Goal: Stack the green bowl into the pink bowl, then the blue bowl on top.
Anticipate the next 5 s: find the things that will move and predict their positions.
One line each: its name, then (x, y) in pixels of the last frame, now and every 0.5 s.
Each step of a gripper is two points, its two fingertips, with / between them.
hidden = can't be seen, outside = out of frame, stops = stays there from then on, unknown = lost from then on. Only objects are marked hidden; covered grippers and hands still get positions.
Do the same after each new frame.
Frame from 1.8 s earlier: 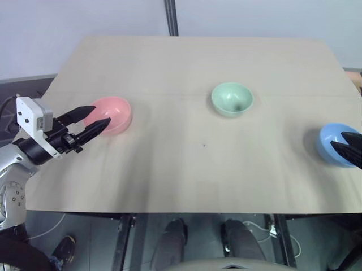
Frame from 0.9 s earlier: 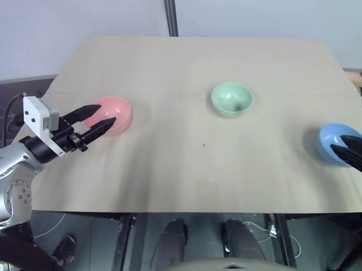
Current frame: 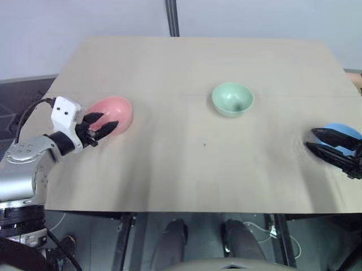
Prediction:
pink bowl: (108, 116) (109, 115) (143, 122) (176, 129) (203, 135) (201, 136) (201, 136) (201, 136) (200, 136) stops
left gripper: (104, 113)/(119, 121) (113, 120)/(127, 129) (143, 132)/(152, 140) (173, 144)/(177, 150) (200, 153)/(196, 161) (208, 132)/(196, 156) (180, 95)/(183, 122) (133, 83)/(146, 106) (123, 86)/(135, 110) (126, 89)/(136, 114) (127, 89)/(137, 114)
right gripper: (311, 130)/(305, 143) (296, 129)/(290, 145) (295, 129)/(290, 144) (295, 129)/(289, 144) (295, 129)/(288, 144) (294, 129)/(288, 144) (292, 128)/(286, 142) (269, 121)/(264, 133) (239, 103)/(234, 115) (228, 97)/(225, 109) (230, 104)/(226, 115)

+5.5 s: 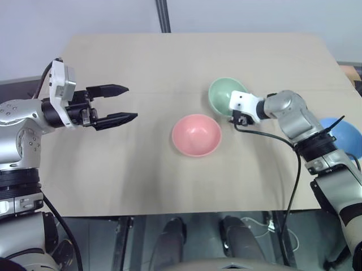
green bowl: (228, 97) (227, 85) (202, 116) (193, 131) (196, 133) stops
blue bowl: (338, 139) (336, 138) (335, 138) (335, 138) (337, 139) (338, 140) (338, 140) (314, 124) (290, 107) (244, 106) (197, 123)
left gripper: (129, 89)/(138, 115) (134, 95)/(141, 120) (142, 95)/(147, 120) (145, 96)/(148, 122) (148, 96)/(148, 122) (165, 86)/(162, 115) (193, 75)/(189, 102) (191, 77)/(187, 105) (189, 80)/(185, 107) (184, 82)/(180, 108) (175, 83)/(173, 109)
right gripper: (232, 110)/(228, 120) (225, 104)/(223, 109) (205, 140)/(204, 143) (196, 142)/(196, 154) (216, 130)/(216, 147) (287, 133)/(278, 146) (331, 138)/(324, 148) (306, 129)/(300, 136) (281, 120)/(277, 125) (240, 125)/(238, 129) (206, 131)/(205, 141)

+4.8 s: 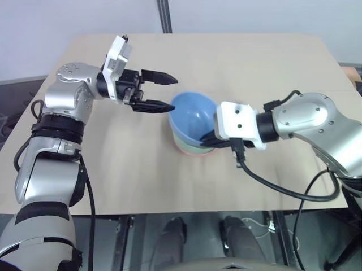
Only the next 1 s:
blue bowl: (196, 120) (199, 129) (201, 129)
left gripper: (178, 82)/(175, 108) (170, 85)/(169, 110) (149, 102)/(156, 123)
right gripper: (200, 140)/(200, 145) (214, 118)/(213, 134) (290, 120)/(283, 130)

